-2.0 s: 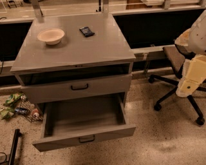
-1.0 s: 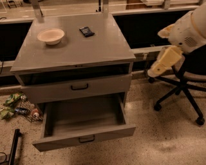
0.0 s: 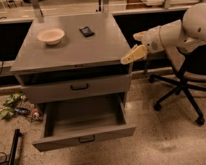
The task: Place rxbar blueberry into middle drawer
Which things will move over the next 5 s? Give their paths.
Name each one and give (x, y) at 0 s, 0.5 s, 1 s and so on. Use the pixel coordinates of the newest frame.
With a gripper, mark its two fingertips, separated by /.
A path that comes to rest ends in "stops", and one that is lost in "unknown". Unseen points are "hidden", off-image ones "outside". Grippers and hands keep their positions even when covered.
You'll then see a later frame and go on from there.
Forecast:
robot gripper with yellow fingers: (122, 61)/(134, 36) (115, 52)/(128, 27) (106, 40)/(119, 15) (98, 38)/(113, 15) (90, 36)/(107, 15) (84, 35)/(103, 15) (84, 35)/(105, 16) (84, 34)/(106, 16) (84, 33)/(107, 16) (83, 32)/(106, 16) (82, 33)/(103, 18)

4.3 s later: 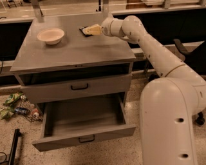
dark blue snack bar: (87, 32) (87, 32) (87, 32) (87, 32) (87, 32) (87, 32) (86, 32) (83, 32) (79, 31) (80, 34) (80, 35)
robot gripper with yellow fingers: (84, 31)/(107, 16) (82, 32)/(104, 17) (81, 33)/(102, 18) (79, 34)/(100, 19) (78, 36)/(98, 20) (77, 36)/(96, 22) (76, 35)/(88, 27) (78, 33)/(84, 29) (76, 32)/(79, 28) (77, 35)/(80, 31) (78, 37)/(80, 32)

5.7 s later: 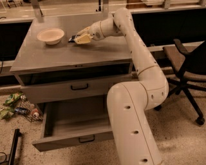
dark blue snack bar: (77, 39) (74, 41) (72, 41) (71, 46) (72, 52) (73, 57) (74, 70) (74, 76) (73, 92) (75, 98) (77, 104)
robot gripper with yellow fingers: (75, 40)/(77, 35) (72, 43)/(74, 37) (70, 43)/(72, 37) (70, 48)/(72, 42) (70, 53)/(72, 47) (71, 59)/(74, 52) (71, 72)/(74, 64) (71, 78)/(74, 70) (71, 95)/(74, 87) (73, 101)/(76, 93) (75, 107)/(77, 99)

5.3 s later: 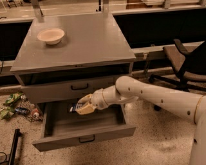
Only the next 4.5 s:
dark blue snack bar: (78, 107) (84, 113) (85, 116) (83, 117) (82, 118) (83, 123) (84, 125) (86, 125) (89, 127) (90, 128)
robot gripper with yellow fingers: (77, 111)/(79, 102) (81, 117)/(83, 108) (82, 119)/(84, 111) (81, 120)/(82, 112) (80, 121)/(80, 113) (81, 126)/(82, 118) (81, 128)/(83, 120) (83, 126)/(84, 120) (88, 123)/(88, 119) (90, 121)/(90, 119)

